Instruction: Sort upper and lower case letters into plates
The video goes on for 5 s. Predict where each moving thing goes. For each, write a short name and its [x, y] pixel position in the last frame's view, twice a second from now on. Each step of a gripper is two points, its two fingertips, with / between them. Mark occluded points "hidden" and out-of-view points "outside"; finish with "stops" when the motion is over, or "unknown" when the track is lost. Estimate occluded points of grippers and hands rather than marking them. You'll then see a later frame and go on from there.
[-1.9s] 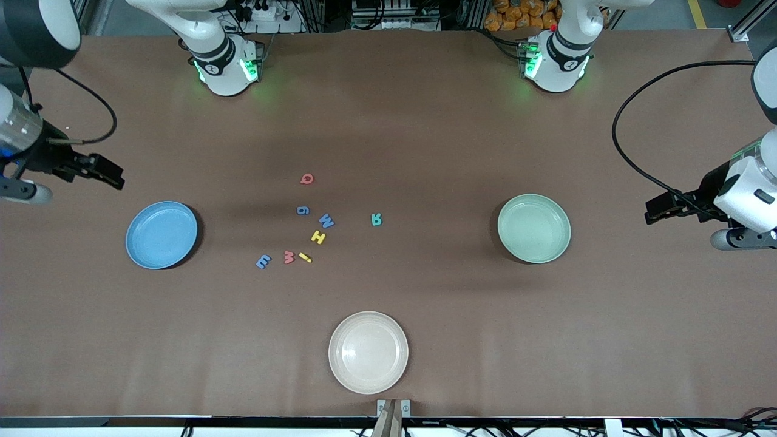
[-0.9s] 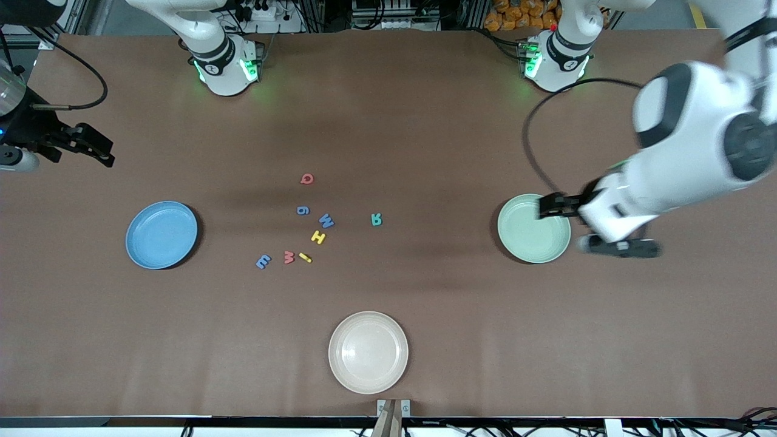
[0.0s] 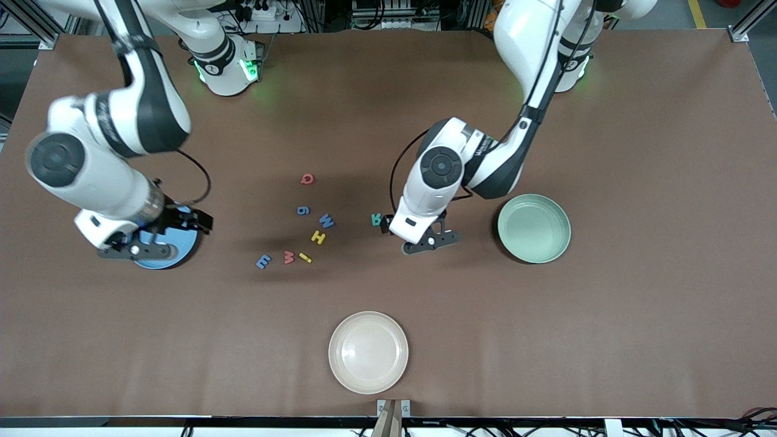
robot's left gripper: [391, 232]/[424, 223] [376, 226]/[406, 216] [372, 223]/[402, 215] [364, 219]/[394, 213] [367, 222]/[389, 217] [373, 221]/[382, 219] [393, 226]/[402, 224] [469, 235]/[481, 235] [577, 238]/[589, 240] [535, 236]/[546, 237] [526, 233]/[552, 234]
robot's right gripper: [167, 231]/[207, 231] [193, 248]/[227, 258] [223, 252]/[250, 270] [239, 252]/[262, 272] [249, 255]/[271, 275] [250, 256]/[273, 276] [251, 255]/[273, 274] [248, 252]/[271, 271] [250, 251]/[272, 270] [255, 254]/[270, 268] [258, 260]/[264, 265]

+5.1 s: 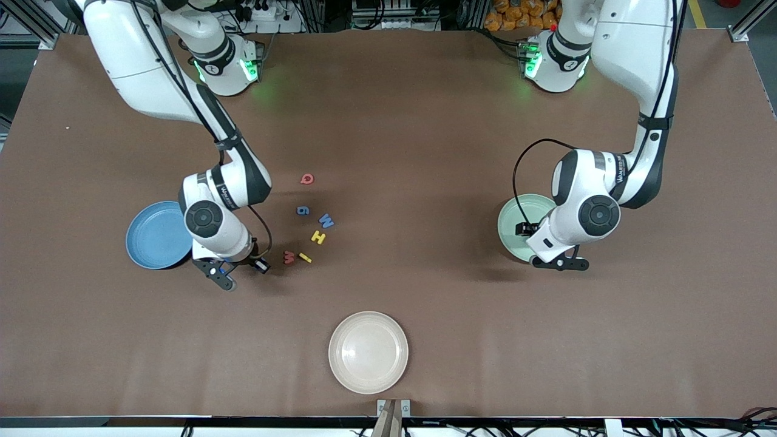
robot's left gripper: [523, 233]/[554, 235] [476, 232]/[512, 232] [412, 226]/[448, 232] [350, 219]/[381, 232] [328, 218]/[355, 236] [314, 214]/[338, 233] [316, 221]/[339, 240] [308, 211]/[329, 230] [309, 210]/[330, 230] [316, 211]/[337, 231] [319, 216]/[333, 230]
robot's right gripper: [253, 261]/[260, 267] [198, 252]/[206, 257] [151, 235]/[159, 240] [144, 229]/[164, 244] [113, 225]/[139, 247] [85, 232]/[110, 258] [80, 236]/[112, 258] [87, 238]/[119, 260] [94, 239]/[127, 260] stops

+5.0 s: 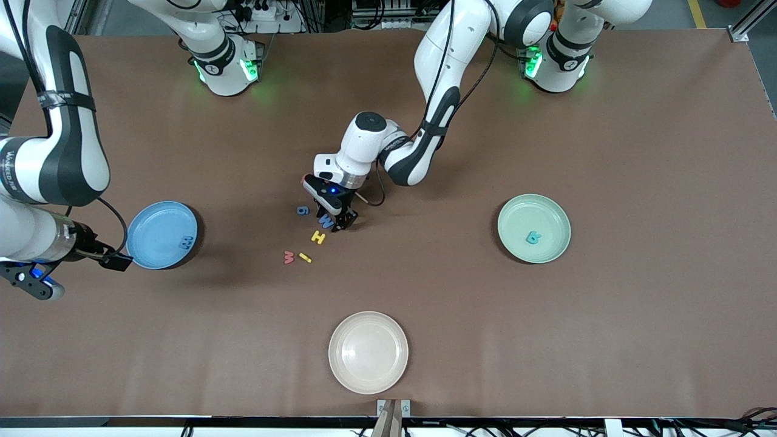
robot's left gripper: [319, 217]/[333, 230] [321, 219]/[330, 228] [346, 229]/[356, 238] [428, 231]/[437, 243] [504, 221]/[512, 233] [514, 211]/[527, 230] [487, 213]/[507, 238] [453, 221]/[476, 244] [456, 225]/[480, 247] stops
robot's right gripper: [96, 239]/[128, 260] [97, 239]/[130, 260] [114, 243]/[147, 262] [189, 261]/[225, 270] [240, 264]/[276, 262] [281, 265]/[313, 255] [298, 268]/[326, 251] [301, 270]/[327, 251] [294, 271]/[319, 251] [292, 266]/[316, 246] [301, 261]/[310, 253]

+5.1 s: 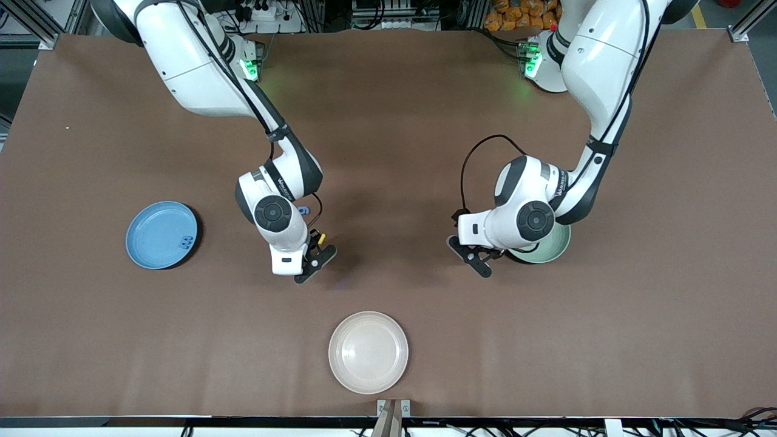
small yellow lowercase letter: hidden hidden [180, 262] [156, 247] stops
robot's left gripper: [457, 225]/[480, 247] [431, 234]/[454, 259] [385, 249]/[409, 273] [328, 245]/[352, 270] [310, 229]/[332, 253] [314, 230]/[336, 251] [313, 230]/[335, 251] [307, 220]/[328, 241] [311, 228]/[332, 249] stops
robot's right gripper: [303, 259]/[308, 255] [279, 268]/[282, 266] [188, 261]/[192, 260] [154, 243]/[158, 243] [131, 233]/[144, 233] [118, 237]/[151, 234] stops

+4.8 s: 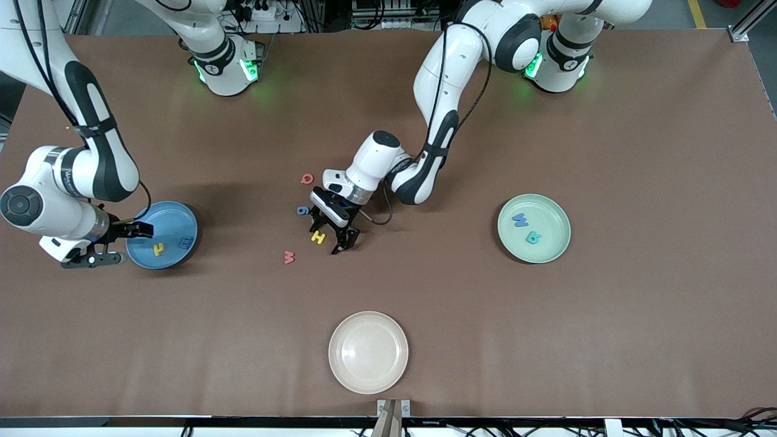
robot's left gripper: [312, 232]/[333, 253] [313, 237]/[328, 252] [314, 240]/[324, 251] [314, 242]/[322, 249] [317, 241]/[325, 248] [342, 230]/[351, 237] [427, 235]/[436, 244] [512, 226]/[519, 235] [532, 218]/[539, 229] [527, 209]/[545, 236] [492, 217]/[511, 245]
robot's right gripper: [116, 239]/[150, 235] [116, 239]/[150, 235] [116, 239]/[150, 235] [116, 239]/[150, 236] [144, 248]/[179, 247] [191, 260]/[225, 261] [248, 250]/[280, 251] [274, 226]/[305, 226] [282, 211]/[312, 213] [291, 207]/[320, 209] [292, 207]/[321, 209]

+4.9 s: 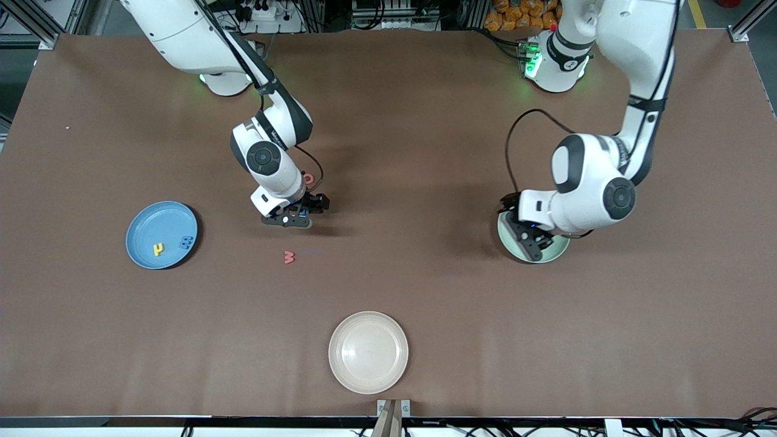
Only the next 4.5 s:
small blue letter e: [302, 210] [302, 210] hidden hidden hidden hidden hidden [183, 231] stops
robot's left gripper: [501, 212]/[520, 240] [461, 243]/[482, 269] [457, 254]/[478, 280] [467, 263]/[489, 289] [450, 276]/[478, 298] [393, 264]/[424, 279] [340, 227]/[371, 242] [323, 203]/[349, 221] [306, 204]/[333, 223] [287, 186]/[310, 208]
robot's right gripper: [292, 207]/[321, 209] [290, 208]/[319, 210] [289, 209]/[317, 212] [298, 212]/[309, 213] [281, 223]/[292, 225] [200, 245]/[212, 246] [169, 233]/[182, 233] [145, 231]/[173, 232] [135, 232]/[168, 233] [135, 231]/[167, 232]

